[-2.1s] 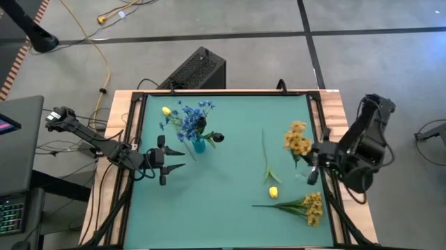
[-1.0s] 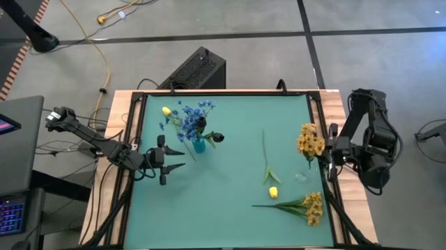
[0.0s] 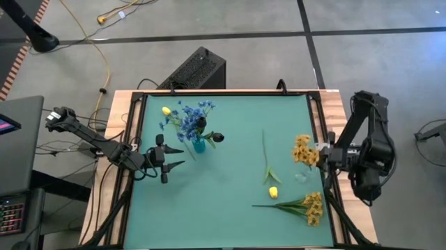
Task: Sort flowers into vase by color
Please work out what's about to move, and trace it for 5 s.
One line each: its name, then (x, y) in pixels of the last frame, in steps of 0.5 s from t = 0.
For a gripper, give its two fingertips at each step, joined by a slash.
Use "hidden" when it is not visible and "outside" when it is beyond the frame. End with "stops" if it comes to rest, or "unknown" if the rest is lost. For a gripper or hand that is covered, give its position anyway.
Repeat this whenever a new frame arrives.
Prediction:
robot's right gripper: (301, 157)/(301, 156) (299, 160)/(300, 152) (300, 168)/(301, 154) (305, 165)/(307, 154) (307, 163)/(311, 155) (294, 163)/(295, 153) (280, 208)/(282, 195) (290, 219)/(294, 206) (296, 227)/(298, 213) (298, 220)/(300, 207) (297, 218)/(298, 205)

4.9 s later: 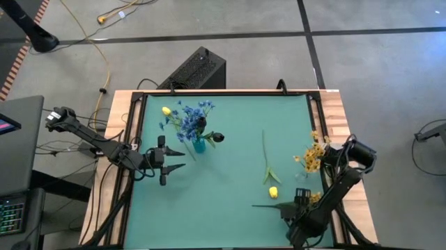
yellow flower bunch with green leaves: (301, 208) (298, 211) (293, 214) (302, 219) (343, 228) (378, 224) (364, 212) (364, 208) (358, 203) (351, 200) (346, 199)
robot's right gripper: (297, 215)/(298, 203) (297, 213)/(297, 208) (293, 210)/(293, 208) (303, 220)/(303, 219) (341, 232)/(341, 231) (370, 218)/(371, 218) (355, 206)/(356, 206) (354, 203)/(355, 203) (347, 199)/(347, 199) (342, 198)/(343, 198) (334, 194)/(335, 194)

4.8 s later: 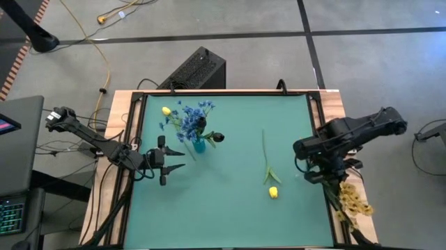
yellow flower bunch with green leaves: (346, 199) (345, 199) (355, 199) (329, 194) (304, 188) (278, 183) (258, 167) (239, 152) (226, 141) (224, 127) (225, 127)
robot's left gripper: (185, 155)/(186, 164) (185, 155)/(186, 164) (185, 155)/(186, 164) (185, 155)/(185, 164) (186, 158)/(186, 167) (191, 179)/(188, 189) (217, 178)/(217, 189) (214, 163)/(214, 172) (222, 162)/(221, 171) (223, 161)/(222, 170) (223, 164)/(223, 164)
robot's right gripper: (337, 196)/(337, 195) (336, 195)/(336, 195) (345, 198)/(345, 198) (345, 195)/(346, 195) (309, 192)/(309, 191) (277, 184)/(277, 183) (241, 154)/(241, 154) (234, 143)/(234, 143) (225, 147)/(225, 148) (222, 134)/(221, 135) (222, 136)/(221, 137)

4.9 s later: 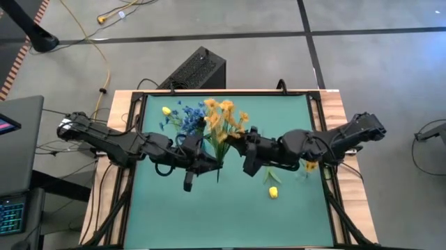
yellow flower bunch with green leaves: (224, 126) (229, 128) (234, 121) (253, 142) (270, 180) (287, 187) (297, 184) (296, 187) (299, 180) (310, 173) (323, 174)
robot's left gripper: (223, 163)/(222, 165) (216, 156)/(216, 156) (207, 143)/(207, 143) (214, 153)/(214, 153) (246, 194)/(246, 194) (265, 190)/(265, 190) (267, 188)/(267, 188) (269, 182)/(269, 182) (268, 181)/(266, 191) (232, 182)/(228, 197) (222, 186)/(218, 200)
robot's right gripper: (222, 136)/(221, 136) (230, 131)/(230, 127) (264, 147)/(264, 137) (296, 143)/(297, 131) (300, 142)/(301, 132) (281, 179)/(280, 166) (275, 191)/(274, 178) (265, 186)/(264, 175) (270, 179)/(269, 177) (295, 187)/(294, 184) (312, 186)/(312, 184)

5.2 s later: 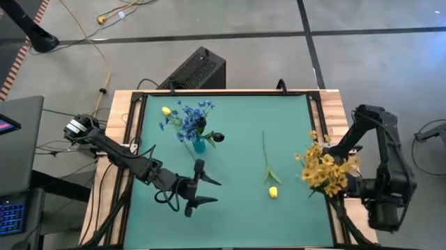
yellow flower bunch with green leaves: (328, 174) (307, 169) (325, 158) (323, 121) (322, 91) (323, 97) (318, 107) (317, 112) (312, 120) (308, 126) (306, 129)
robot's right gripper: (310, 186)/(310, 184) (301, 177)/(302, 175) (306, 172)/(307, 170) (298, 124)/(299, 123) (305, 103)/(307, 102) (312, 112)/(313, 111) (311, 128)/(312, 127) (311, 133)/(312, 132) (306, 140)/(307, 140) (304, 145)/(305, 144) (305, 146)/(305, 145)

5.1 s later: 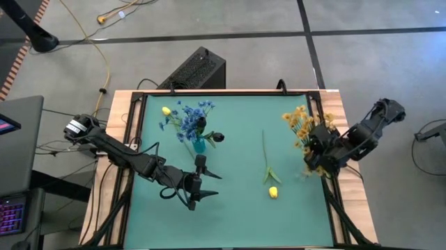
yellow flower bunch with green leaves: (306, 130) (304, 132) (300, 132) (297, 131) stops
robot's left gripper: (221, 179)/(219, 192) (221, 179)/(219, 192) (222, 178)/(219, 191) (222, 178)/(219, 191) (222, 178)/(219, 191) (224, 178)/(222, 192) (253, 185)/(251, 198) (274, 173)/(275, 180) (279, 151)/(278, 155) (286, 138)/(285, 139) (291, 129)/(291, 129)
robot's right gripper: (305, 147)/(305, 146) (307, 154)/(308, 152) (305, 154)/(309, 149) (305, 154)/(309, 149) (307, 156)/(311, 152) (306, 144)/(308, 140) (301, 139)/(302, 134) (300, 139)/(301, 134) stops

